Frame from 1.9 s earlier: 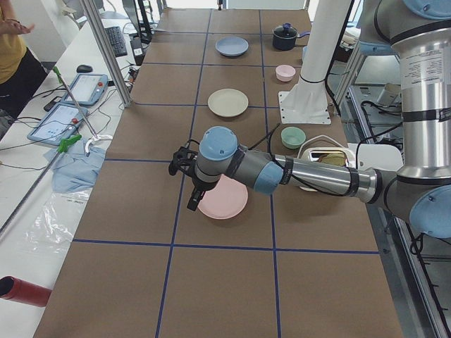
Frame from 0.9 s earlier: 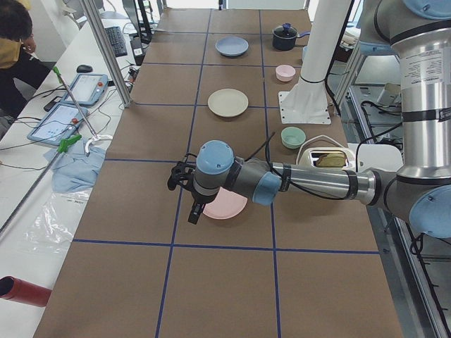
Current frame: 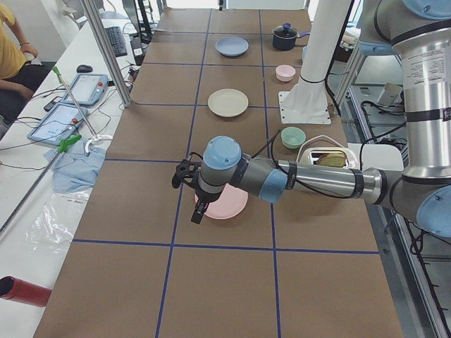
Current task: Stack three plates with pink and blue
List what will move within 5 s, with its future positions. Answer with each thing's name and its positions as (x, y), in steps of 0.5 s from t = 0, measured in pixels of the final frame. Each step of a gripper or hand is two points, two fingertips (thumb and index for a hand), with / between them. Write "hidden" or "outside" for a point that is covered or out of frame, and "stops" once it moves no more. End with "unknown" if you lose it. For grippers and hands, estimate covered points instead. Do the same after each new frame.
pink plate: (221, 196) (221, 196) (221, 196) (221, 196) (221, 196) (221, 192) (221, 186) (222, 176) (224, 144) (227, 113) (229, 93)
human hand on the left: (31, 92)/(30, 99) outside outside outside (59, 53)/(66, 58) (67, 55)/(74, 60) (77, 59)/(85, 63) (86, 62)/(94, 66) stops
human hand on the right: (30, 54)/(35, 58) (24, 52)/(28, 56) (28, 51)/(33, 55) (41, 51)/(47, 54) (53, 51)/(62, 52) (73, 45)/(81, 46) (94, 37)/(102, 37) (113, 30)/(120, 29) stops
robot's left gripper: (197, 219)/(207, 196) (197, 216)/(207, 194) (197, 215)/(207, 193) (202, 219)/(212, 197) (215, 221)/(222, 201) (218, 224)/(225, 205) (218, 225)/(223, 210) (214, 201)/(215, 199) (215, 143)/(215, 142) (230, 111)/(229, 110) (229, 109)/(229, 107)
robot's right gripper: (220, 11)/(219, 6) (221, 12)/(220, 7) (223, 20)/(223, 14) (225, 24)/(224, 18) (225, 25)/(224, 19) (226, 25)/(225, 20) (226, 25)/(225, 20) (226, 25)/(225, 20) (228, 26)/(227, 21) (233, 28)/(232, 23) (236, 29)/(235, 24)

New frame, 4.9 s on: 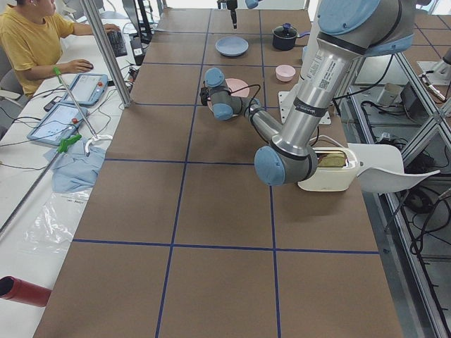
pink plate: (229, 91) (228, 99) stops
blue plate: (232, 46) (232, 46) (232, 46) (232, 46) (232, 47) (232, 47) (232, 47) (230, 47) (226, 51) (223, 68) (228, 82)
human hand on the left: (86, 62)/(94, 66) (86, 62)/(94, 66) (84, 61)/(92, 64) (82, 60)/(89, 62) (80, 58)/(86, 60) (77, 54)/(83, 57) (74, 50)/(79, 53) (74, 49)/(78, 51) (76, 51)/(81, 54) stops
human hand on the right: (113, 30)/(120, 29) (112, 30)/(119, 28) (111, 30)/(117, 28) (109, 31)/(115, 29) (105, 33)/(110, 31) (97, 38)/(101, 38) (88, 43)/(92, 45) (82, 46)/(85, 49) (79, 47)/(82, 51) (78, 50)/(82, 54) (77, 50)/(81, 54)
robot's left gripper: (229, 108)/(229, 107) (231, 111)/(230, 104) (231, 110)/(230, 95) (229, 108)/(228, 93) (223, 110)/(222, 95) (210, 124)/(213, 107) (206, 136)/(210, 118) (201, 156)/(208, 137) (192, 172)/(201, 154) (190, 177)/(200, 158) (190, 178)/(200, 159)
robot's right gripper: (235, 29)/(234, 24) (237, 30)/(236, 26) (237, 35)/(235, 32) (232, 38)/(231, 34) (231, 38)/(229, 34) (231, 39)/(229, 36) (231, 40)/(229, 37) (229, 40)/(229, 39) (226, 38)/(226, 38) (226, 62)/(226, 62) (233, 78)/(234, 77)

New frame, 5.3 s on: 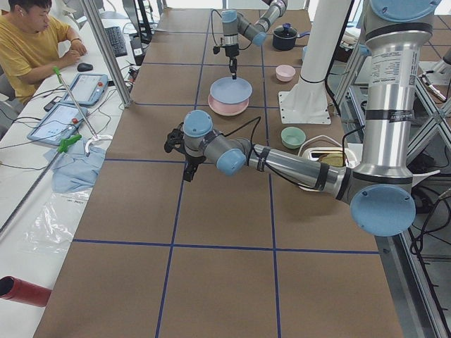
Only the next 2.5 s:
robot's left gripper: (190, 178)/(200, 159) (192, 178)/(202, 159) (191, 184)/(202, 165) (191, 200)/(203, 180) (190, 208)/(202, 188) (191, 210)/(203, 190)
robot's right gripper: (235, 79)/(235, 79) (233, 80)/(234, 78) (222, 61)/(226, 58) (221, 31)/(223, 27) (225, 12)/(225, 7) (227, 9)/(226, 3)

